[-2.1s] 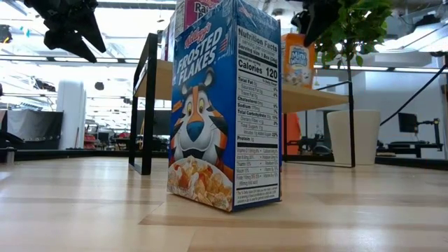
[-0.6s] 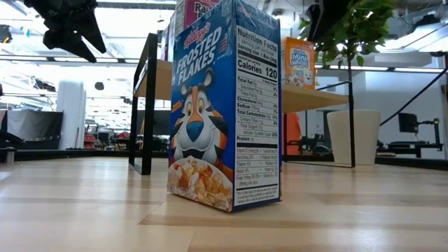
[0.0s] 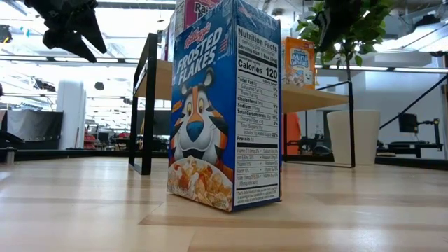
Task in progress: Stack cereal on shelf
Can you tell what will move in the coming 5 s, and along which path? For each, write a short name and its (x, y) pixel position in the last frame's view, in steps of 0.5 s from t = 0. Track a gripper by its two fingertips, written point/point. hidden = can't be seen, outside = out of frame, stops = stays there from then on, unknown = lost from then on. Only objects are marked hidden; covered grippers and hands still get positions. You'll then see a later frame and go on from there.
robot's right gripper: (323, 51)/(322, 51) (310, 52)/(309, 53) (305, 50)/(304, 51) (305, 53)/(305, 53) (304, 43)/(303, 43) (383, 17)/(379, 23) outside outside outside outside outside

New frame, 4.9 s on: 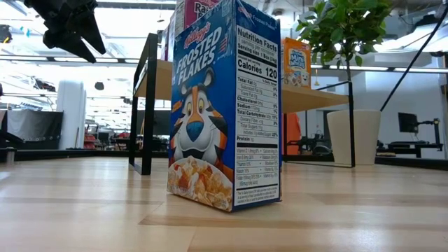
robot's left gripper: (97, 61)/(105, 53) (97, 61)/(105, 53) (97, 61)/(105, 53) (96, 61)/(105, 54) (96, 61)/(105, 54) (96, 61)/(105, 54) (92, 64)/(100, 57) (88, 66)/(97, 60) stops

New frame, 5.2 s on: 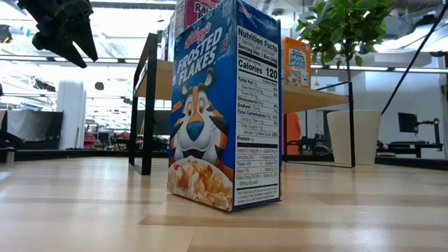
red Froot Loops box: hidden hidden hidden hidden (311, 0) (293, 0) (273, 12) (265, 28) (263, 37) (263, 43) (266, 44)
robot's right gripper: outside outside outside outside outside outside outside (276, 12)/(267, 21) (276, 20)/(267, 30) (277, 20)/(266, 34) (279, 18)/(268, 34)

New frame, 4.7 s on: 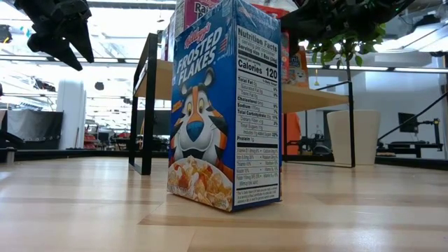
red Froot Loops box: (263, 43) (267, 45) (275, 49) (271, 49) (269, 48) (267, 48) (260, 47) stops
robot's right gripper: (278, 19)/(266, 33) (286, 19)/(275, 35) (288, 30)/(279, 43) (289, 35)/(281, 47) (304, 37)/(297, 47) (293, 53)/(293, 53) (288, 50)/(287, 52) (301, 49)/(301, 49) (292, 65)/(292, 65) (293, 52)/(293, 52) outside

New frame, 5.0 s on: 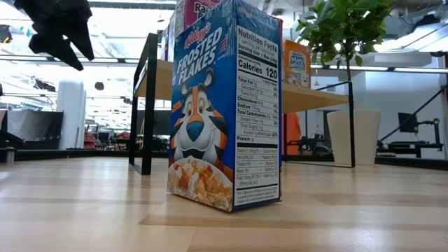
blue Frosted Flakes box: (225, 106) (225, 106) (225, 106) (225, 106) (225, 106) (297, 104) (391, 101) (422, 100) (426, 99) (434, 98) (441, 97)
robot's left gripper: (84, 69)/(92, 59) (58, 44)/(58, 33) (66, 47)/(66, 47) (87, 153)/(87, 153) (156, 126)/(156, 126) (201, 191)/(201, 191) (367, 196)/(367, 196) (365, 184)/(365, 184) (372, 169)/(372, 169) (374, 153)/(374, 153) (374, 145)/(374, 145)

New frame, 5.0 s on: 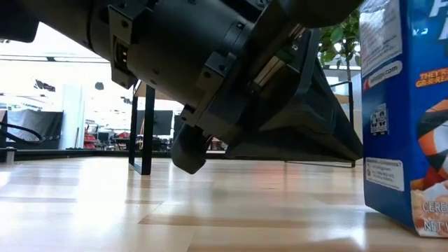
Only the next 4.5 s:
blue Frosted Flakes box: (441, 97) (441, 97) (443, 95) (438, 46) (364, 20) (323, 42) (315, 50) (313, 53) (312, 57) (313, 60)
robot's left gripper: (374, 145)/(374, 145) (373, 144)/(373, 144) (372, 144)/(373, 144) (398, 125)/(398, 125) outside outside outside outside stops
robot's right gripper: outside outside/(418, 38) outside/(439, 23) outside outside (332, 19)/(321, 21) (323, 29)/(312, 31) (326, 30)/(311, 33) (324, 34)/(309, 37) (321, 37)/(307, 40)

